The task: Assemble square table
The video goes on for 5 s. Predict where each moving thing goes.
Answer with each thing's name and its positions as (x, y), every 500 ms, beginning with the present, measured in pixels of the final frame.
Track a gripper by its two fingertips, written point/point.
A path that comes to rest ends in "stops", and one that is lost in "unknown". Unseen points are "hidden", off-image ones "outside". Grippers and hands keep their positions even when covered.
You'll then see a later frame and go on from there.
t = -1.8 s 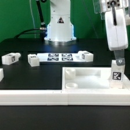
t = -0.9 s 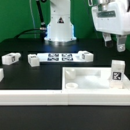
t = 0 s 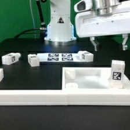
white table leg with tags: (86, 56) (86, 56) (86, 56) (86, 56) (86, 56) (86, 56) (86, 56) (86, 56) (86, 56) (86, 55) (85, 46)
gripper: (100, 50)/(121, 49) (98, 50)/(120, 48) (94, 50)/(113, 47) (94, 51)/(112, 48) (87, 50)/(102, 47) (88, 52)/(102, 49) (88, 53)/(102, 50) (83, 56)/(96, 54) (86, 55)/(92, 54) (86, 55)/(92, 54) (87, 39)/(94, 39)

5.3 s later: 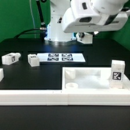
white table leg with tags: (84, 38) (83, 32) (82, 33) (83, 32) (72, 34) (59, 37) (59, 39) (59, 44) (63, 54) (70, 63) (72, 69)
gripper: (82, 36)/(90, 35) (82, 32)/(91, 31) (77, 26)/(86, 26) (76, 25)/(87, 23) (72, 24)/(84, 24) (51, 27)/(63, 28) (57, 30)/(69, 30) (51, 36)/(63, 36) (57, 45)/(69, 44) (64, 55)/(76, 54) (66, 61)/(77, 60)

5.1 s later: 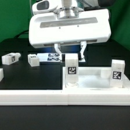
white table leg with tags: (72, 70) (72, 72) (72, 73) (72, 74) (72, 74) (72, 74) (72, 73) (71, 73) (71, 73) (74, 74) (73, 74)
gripper: (66, 61)/(77, 60) (66, 63)/(78, 63) (61, 64)/(84, 63) (60, 64)/(85, 64) (65, 65)/(91, 62) (63, 68)/(88, 64) (56, 67)/(82, 63) (62, 66)/(77, 64) (64, 65)/(71, 66) (72, 63)/(71, 66) (69, 64)/(79, 66)

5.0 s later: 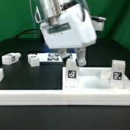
gripper: (69, 64)/(79, 66) (66, 65)/(84, 64) (58, 71)/(84, 68) (63, 70)/(79, 69) (67, 68)/(75, 70) (75, 68)/(75, 71) (75, 67)/(75, 73) (71, 67)/(86, 72) (61, 69)/(84, 71) (66, 69)/(75, 71) (71, 69)/(71, 73)

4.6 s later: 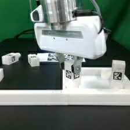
gripper: (66, 69)/(74, 71) (71, 69)/(70, 73) (70, 68)/(73, 74) (67, 68)/(80, 73) (62, 74)/(86, 74) (69, 74)/(78, 75) (74, 74)/(78, 77) (77, 74)/(75, 78) (78, 70)/(82, 78) (75, 68)/(90, 73) (65, 67)/(91, 68)

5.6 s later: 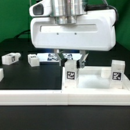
gripper: (66, 66)/(78, 67) (65, 66)/(76, 68) (64, 64)/(79, 65) (69, 55)/(91, 57) (70, 55)/(92, 57) (78, 52)/(98, 55) (75, 54)/(98, 55) (78, 55)/(94, 57) (83, 55)/(95, 59) (84, 60)/(87, 65) (85, 62)/(87, 66)

